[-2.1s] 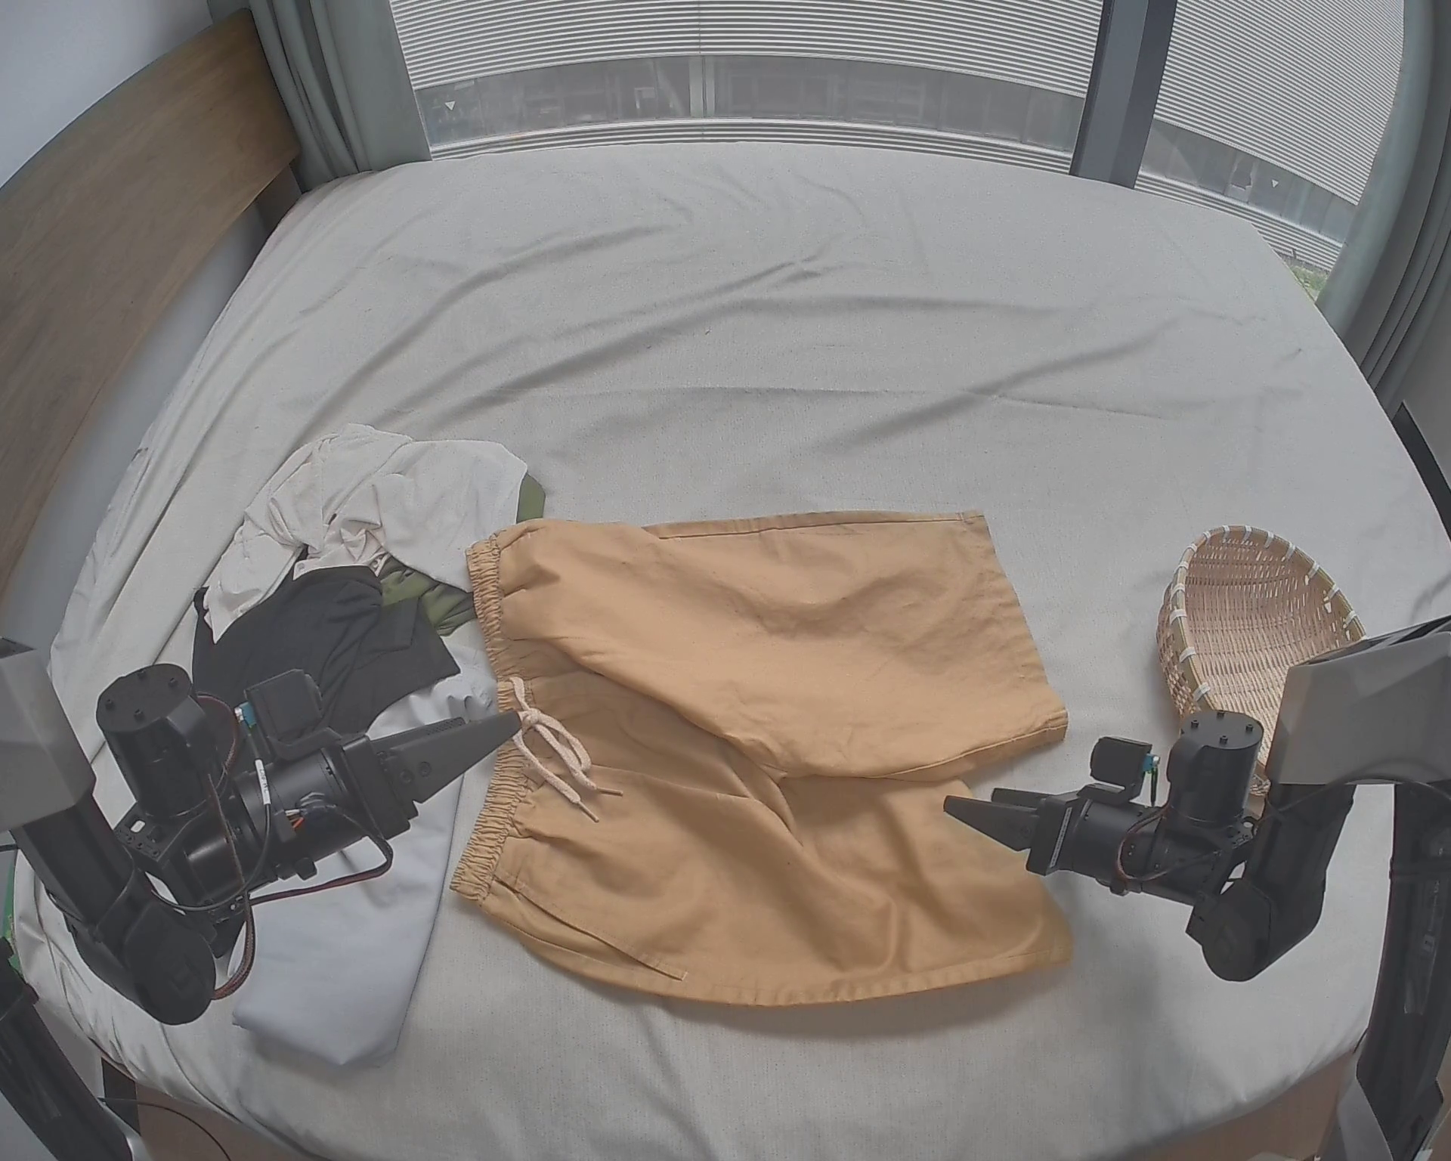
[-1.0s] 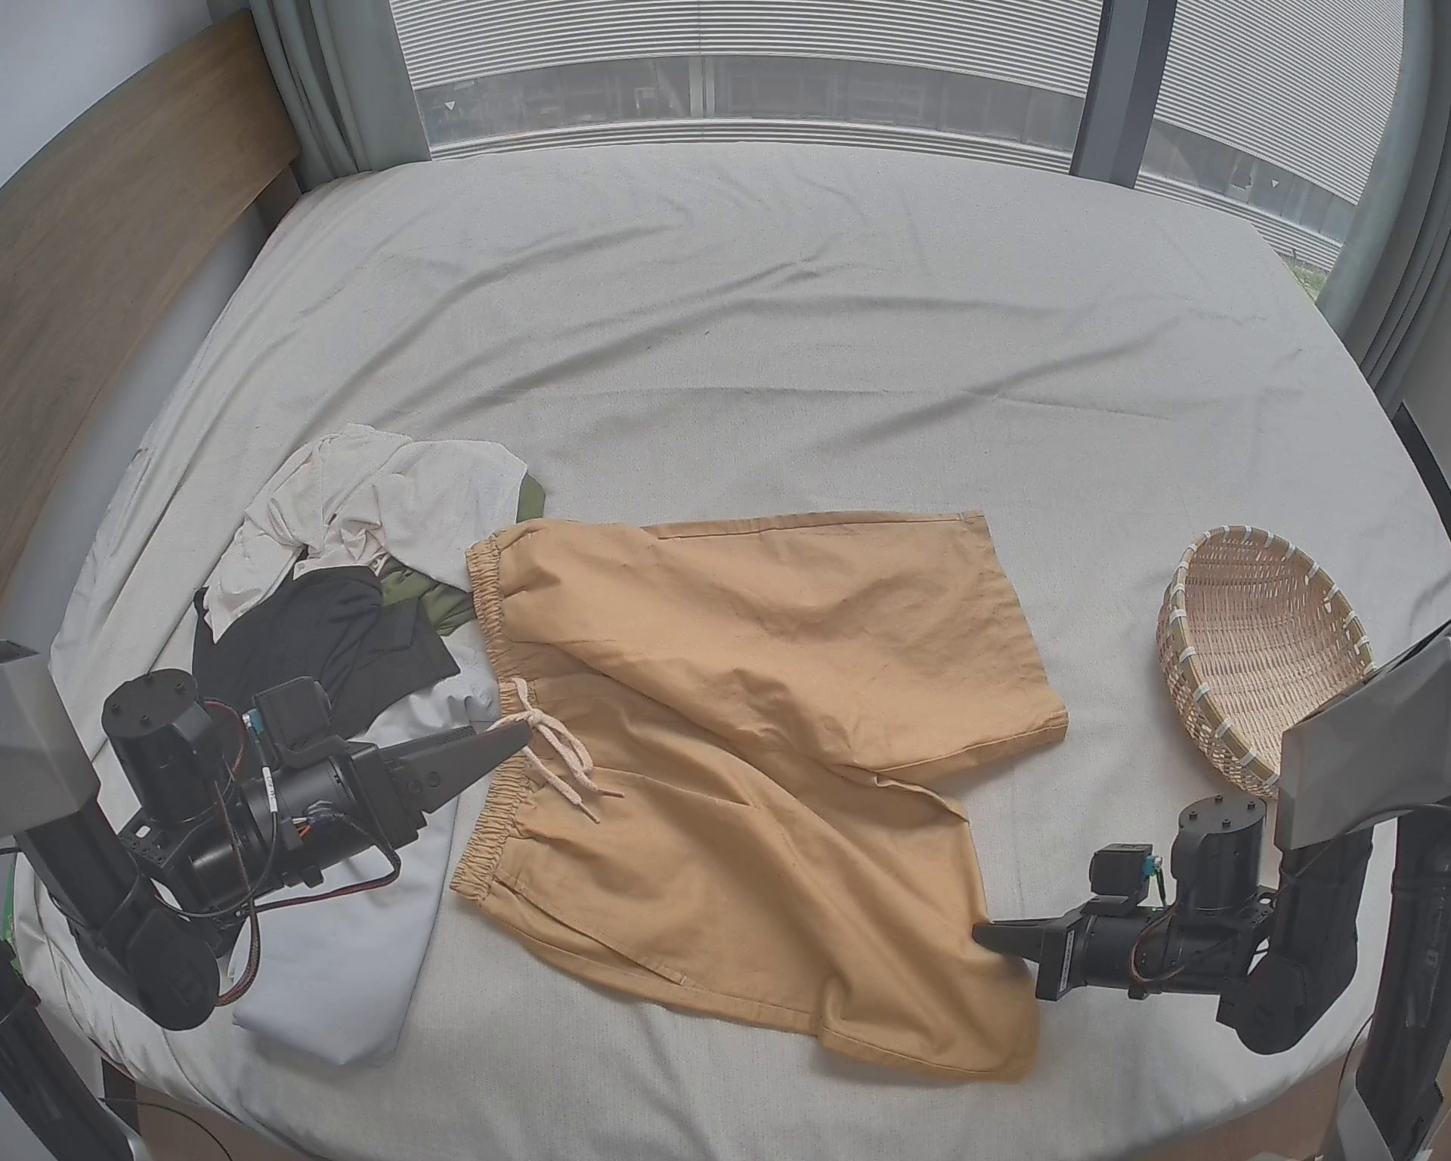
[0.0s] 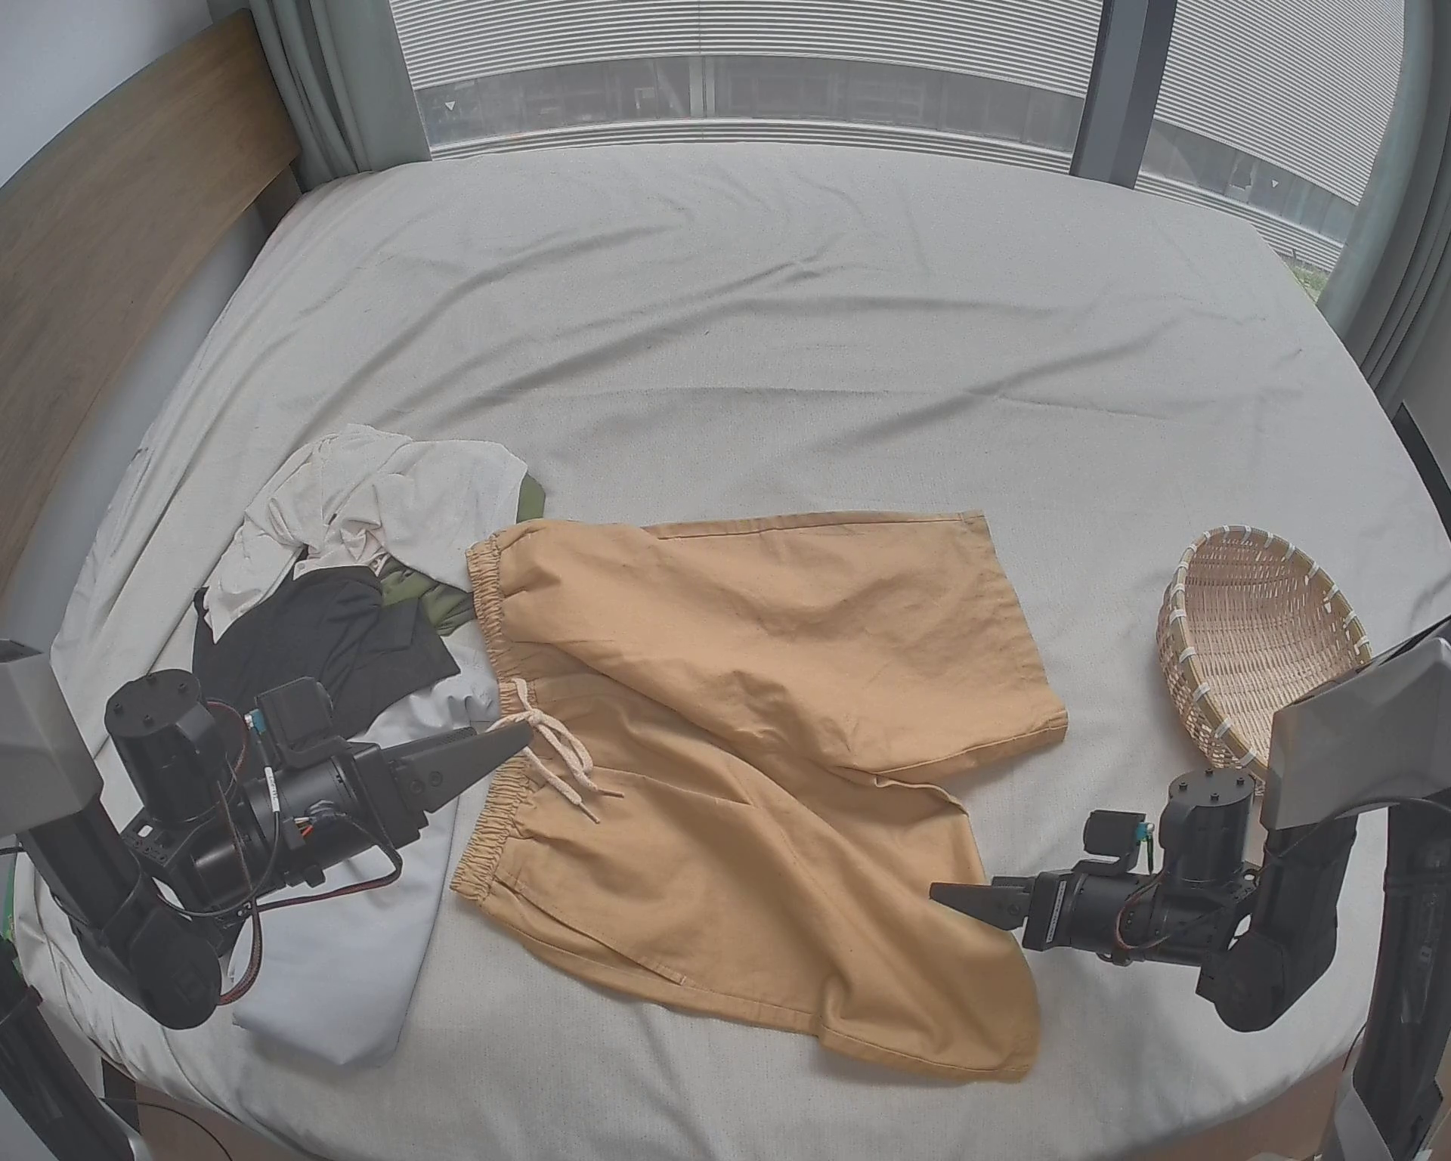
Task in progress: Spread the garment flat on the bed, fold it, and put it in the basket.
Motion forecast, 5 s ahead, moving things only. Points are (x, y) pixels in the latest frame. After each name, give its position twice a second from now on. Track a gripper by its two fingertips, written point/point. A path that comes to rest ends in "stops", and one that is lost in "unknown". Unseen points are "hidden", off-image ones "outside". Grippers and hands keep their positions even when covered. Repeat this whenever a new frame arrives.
robot's left gripper: (472, 730)/(525, 730) (474, 734)/(527, 734) (478, 736)/(531, 736) (478, 734)/(531, 734) (478, 735)/(532, 735) (479, 735)/(533, 735) (479, 735)/(533, 735) (481, 738)/(535, 738) (483, 742)/(537, 742) (507, 777)/(573, 806) (511, 788)/(577, 815)
robot's right gripper: (930, 888)/(990, 882) (942, 897)/(1004, 892) (977, 975)/(1042, 966) (943, 1016)/(1010, 1001) (950, 967)/(1004, 970) (965, 867)/(1005, 885) (946, 835)/(990, 864) (951, 832)/(992, 867) (933, 878)/(964, 913) (965, 801)/(983, 847) (997, 757)/(1017, 803)

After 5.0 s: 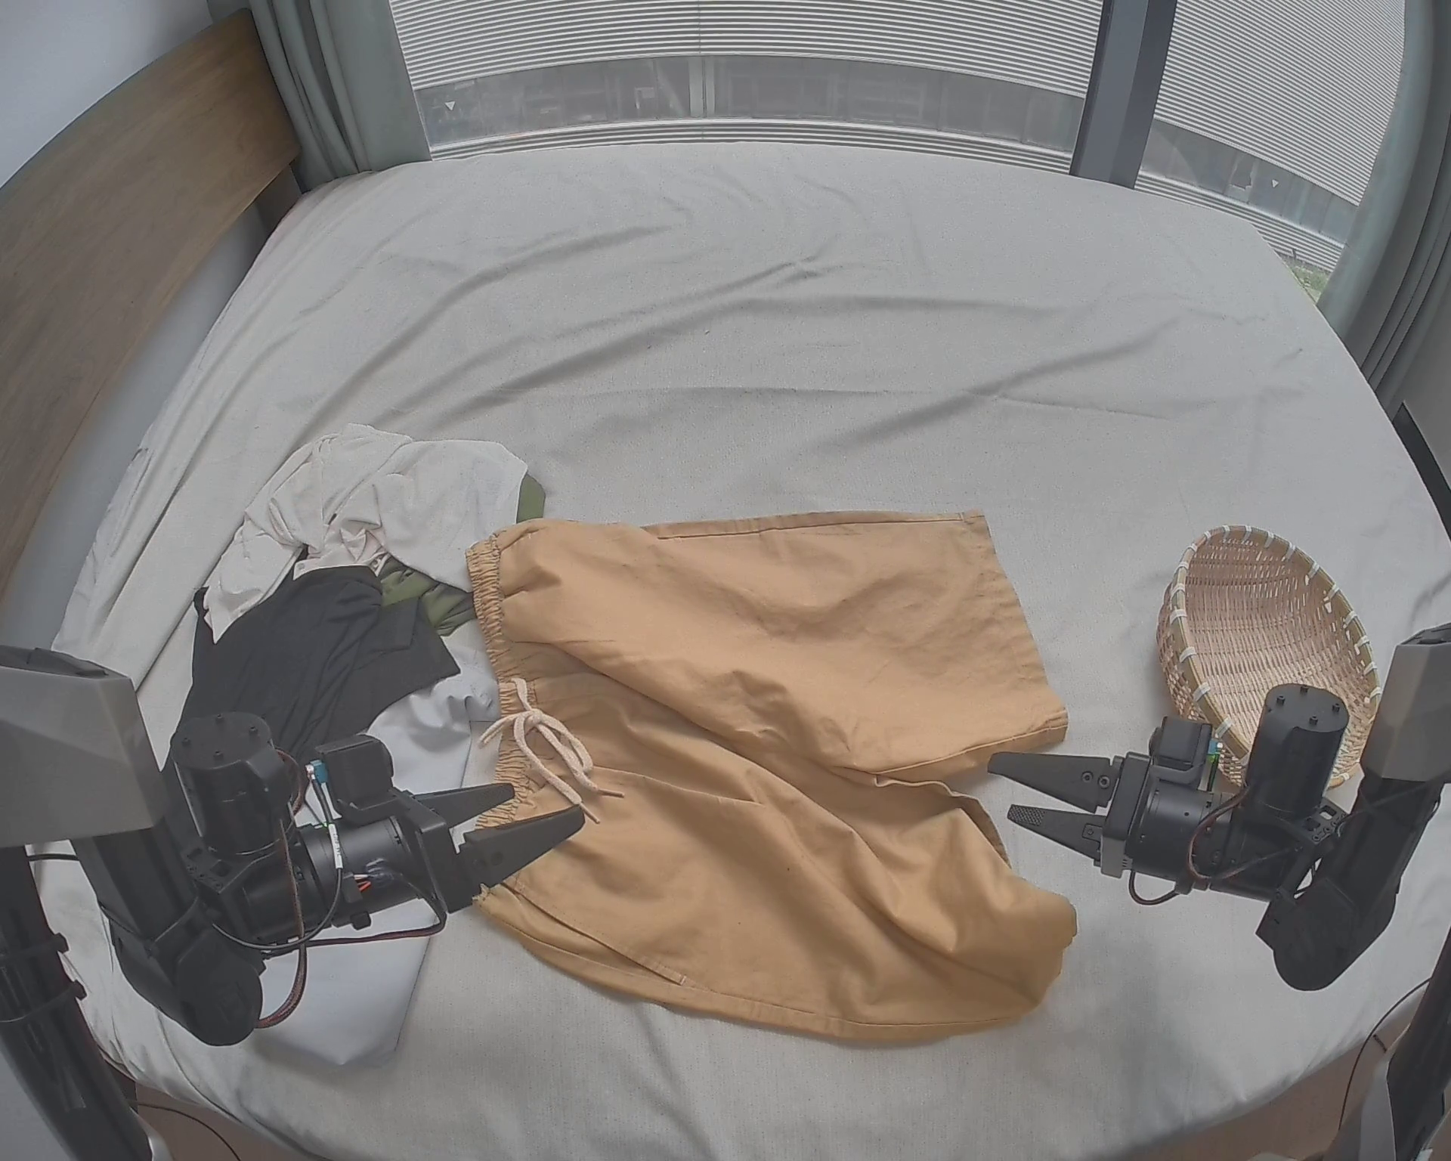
robot's right gripper: (997, 757)/(1017, 803) (1013, 779)/(1047, 823) (986, 812)/(1014, 872) (1011, 816)/(1012, 820) (1041, 807)/(1050, 823) (966, 865)/(1002, 920) (962, 779)/(980, 853) (1028, 710)/(1035, 789) (1034, 734)/(1048, 808) (1055, 771)/(1056, 775) (1079, 737)/(1080, 740)

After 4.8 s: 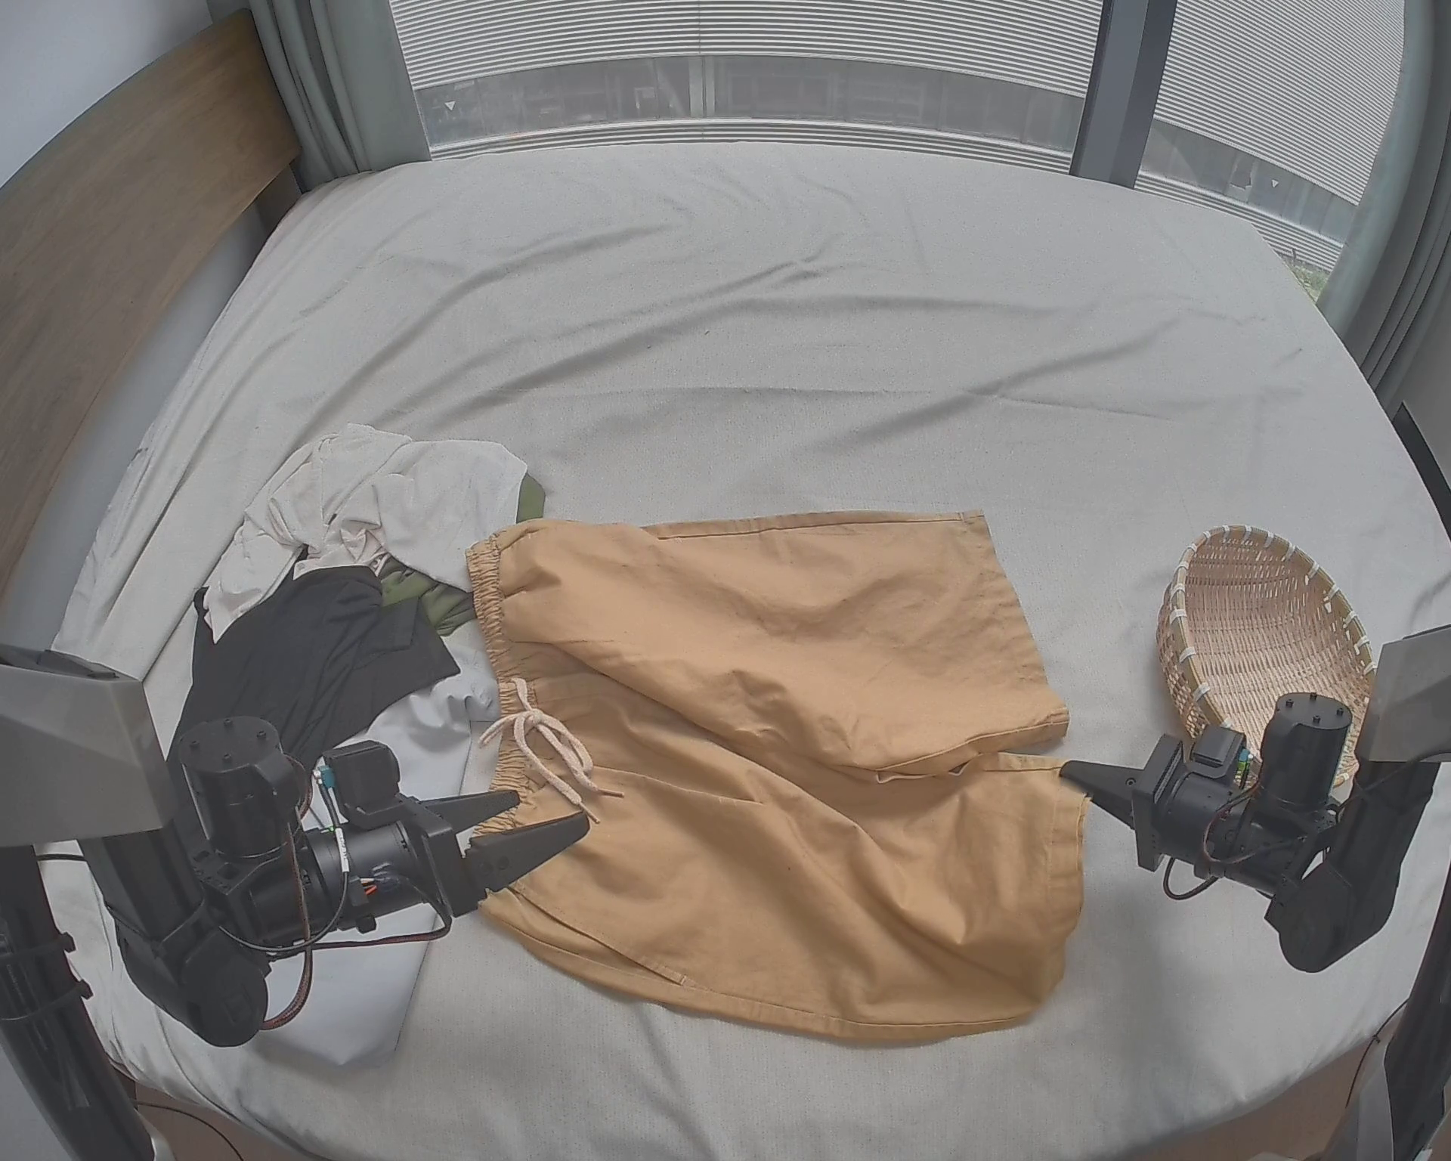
robot's left gripper: (516, 794)/(582, 822) (514, 793)/(580, 820) (504, 794)/(572, 819) (439, 861)/(505, 876) (436, 901)/(502, 909) (443, 878)/(510, 878) (462, 868)/(507, 866) (484, 872)/(489, 872) (493, 870)/(499, 870) stops
robot's right gripper: (1069, 760)/(1070, 763) (1076, 725)/(1078, 728) (1073, 708)/(1087, 728) (1088, 650)/(1122, 696) (1079, 642)/(1111, 682) (1080, 636)/(1111, 677) (1085, 633)/(1116, 674) (1077, 721)/(1121, 741) (1051, 903)/(1116, 902) (1025, 935)/(1093, 932) (992, 954)/(1063, 946)

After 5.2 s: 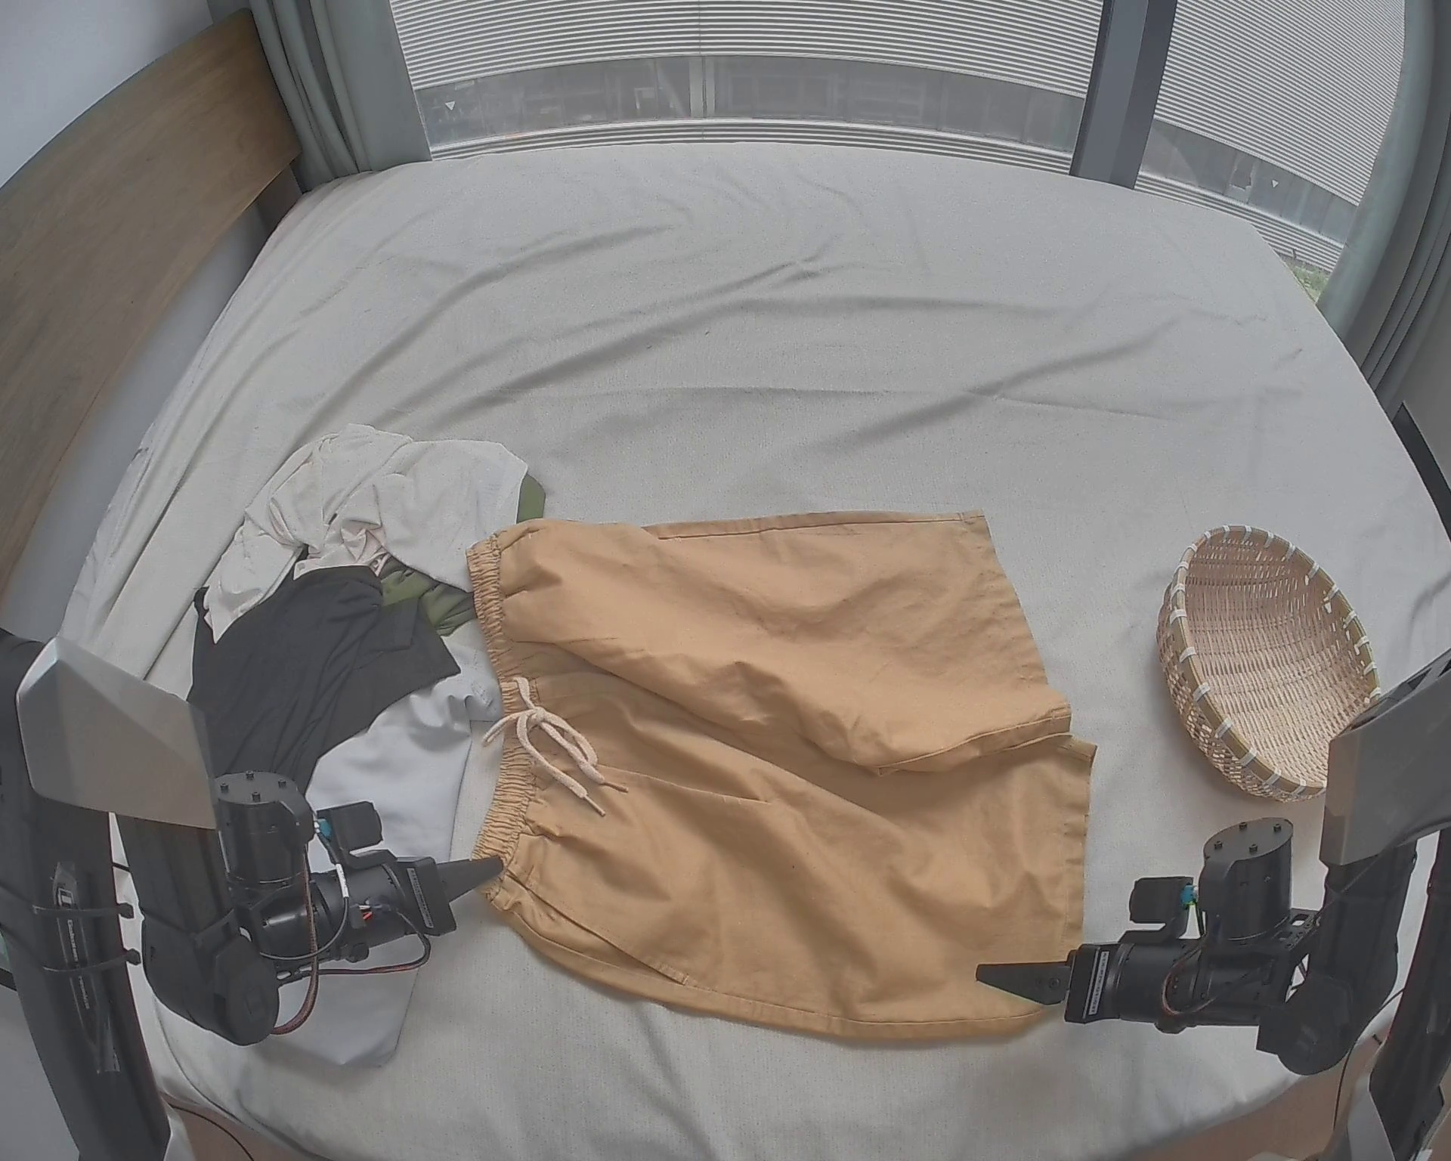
robot's right gripper: (981, 969)/(1053, 964) (995, 974)/(1071, 973) (1000, 981)/(1077, 981) (1047, 987)/(1053, 987) (1070, 988)/(1075, 988) (1021, 984)/(1100, 989) (1006, 987)/(1064, 995) (1043, 995)/(1047, 995) (1076, 957)/(1080, 958) (1088, 958)/(1092, 959) (1092, 977)/(1096, 978)

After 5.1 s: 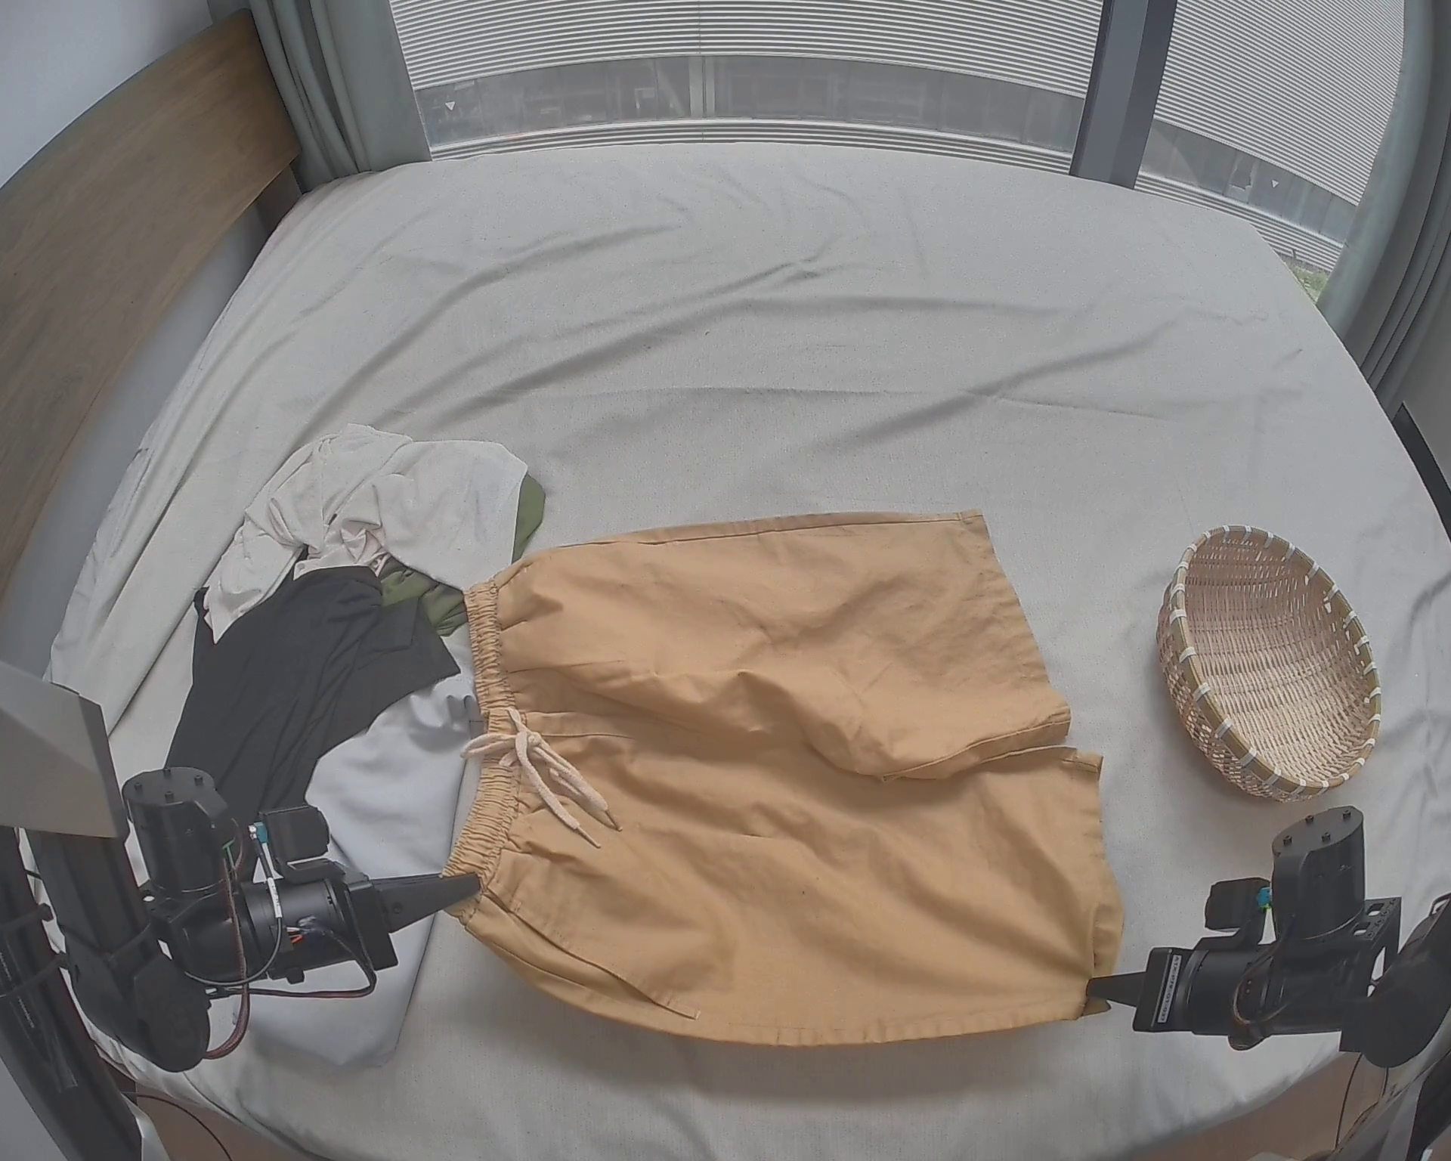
tan drawstring shorts: (782, 780) (785, 796) (787, 802) (786, 783) (781, 752) (777, 721) (773, 692) (775, 673) (775, 670) (777, 666) (781, 659)
robot's left gripper: (470, 884)/(474, 885) (474, 934)/(478, 936) (472, 953)/(476, 955) (468, 878)/(473, 881) (460, 821)/(464, 823) (442, 750)/(446, 750) (434, 729)/(438, 729) (425, 705)/(428, 703) (429, 712)/(432, 710) (428, 688)/(432, 685) (452, 697)/(456, 693)
robot's right gripper: (1092, 979)/(1096, 979) (1098, 1000)/(1102, 1000) (1105, 997)/(1109, 997) (1115, 890)/(1118, 890) (1125, 759)/(1128, 761) (1118, 699)/(1121, 701) (1102, 641)/(1104, 643) (1119, 604)/(1121, 606) (1101, 562)/(1103, 564) (1078, 513)/(1080, 516) (1041, 487)/(1043, 490)

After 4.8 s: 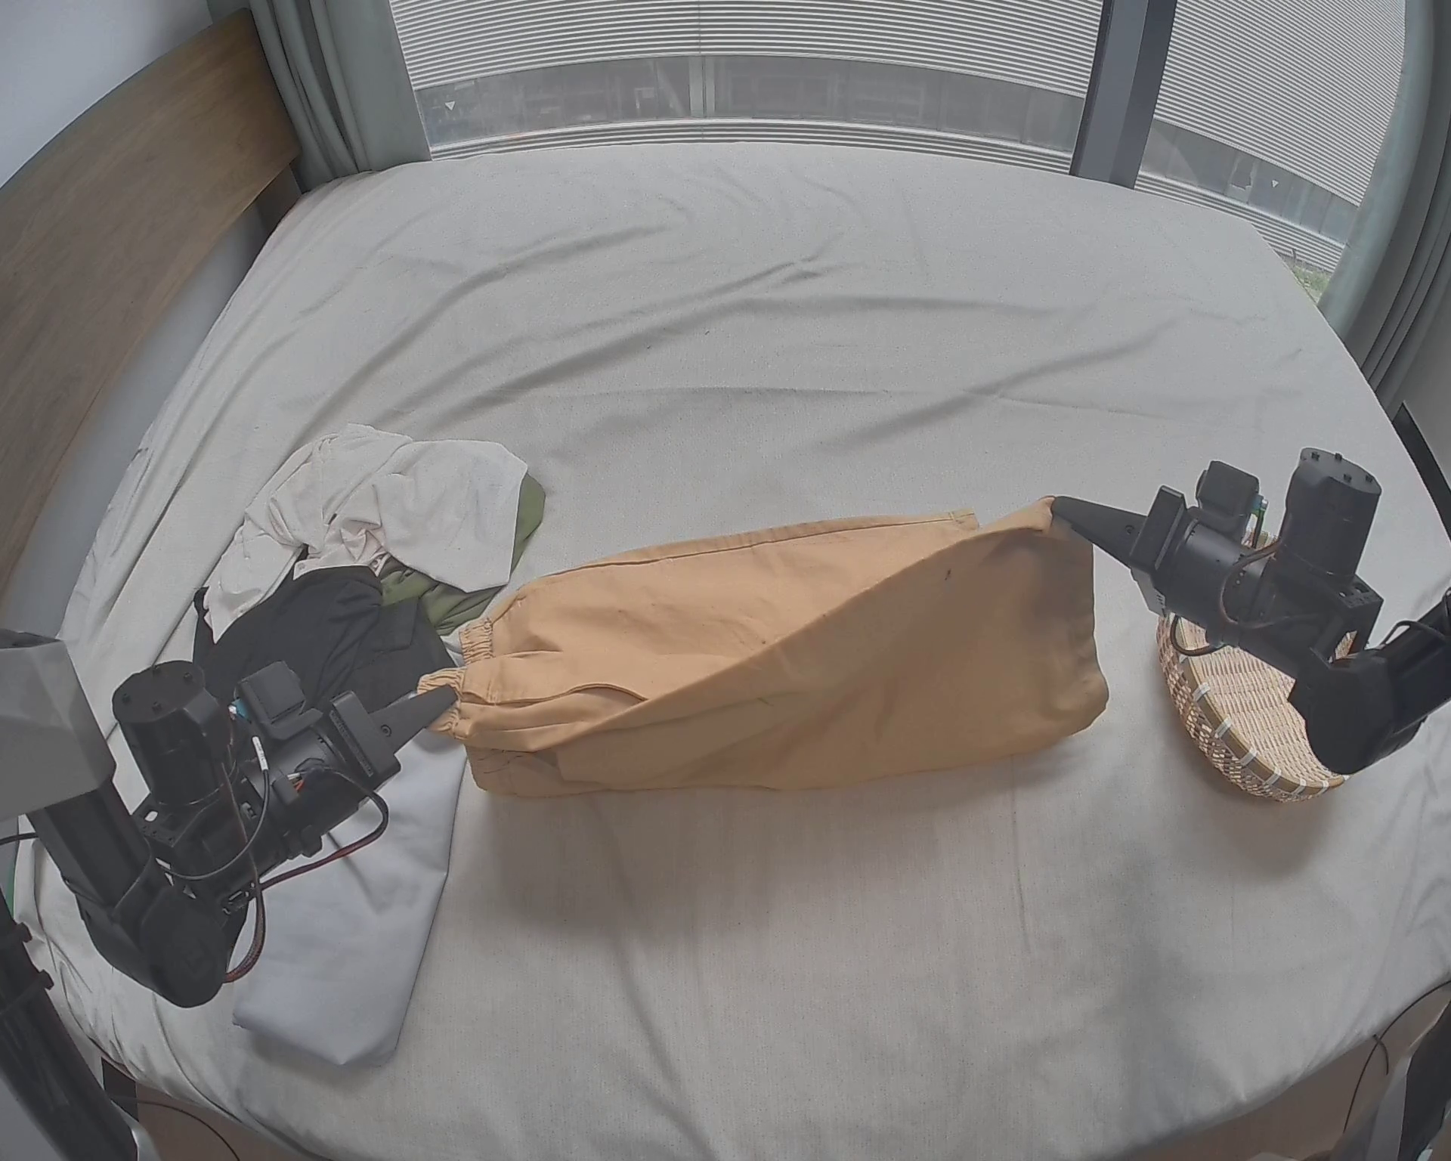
robot's left gripper: (446, 696)/(450, 692) (453, 678)/(457, 674) (463, 658)/(467, 654) (416, 656)/(461, 598) (418, 658)/(463, 599) (453, 677)/(499, 624) stops
robot's right gripper: (1054, 496)/(1056, 498) (1025, 476)/(1027, 479) (1009, 465)/(1011, 467) (980, 425)/(1020, 469) (990, 444)/(1031, 491) (999, 578)/(1043, 625) (992, 698)/(1046, 738) (963, 730)/(1019, 766) (944, 692)/(999, 731) (928, 657)/(983, 695) (949, 681)/(965, 692)

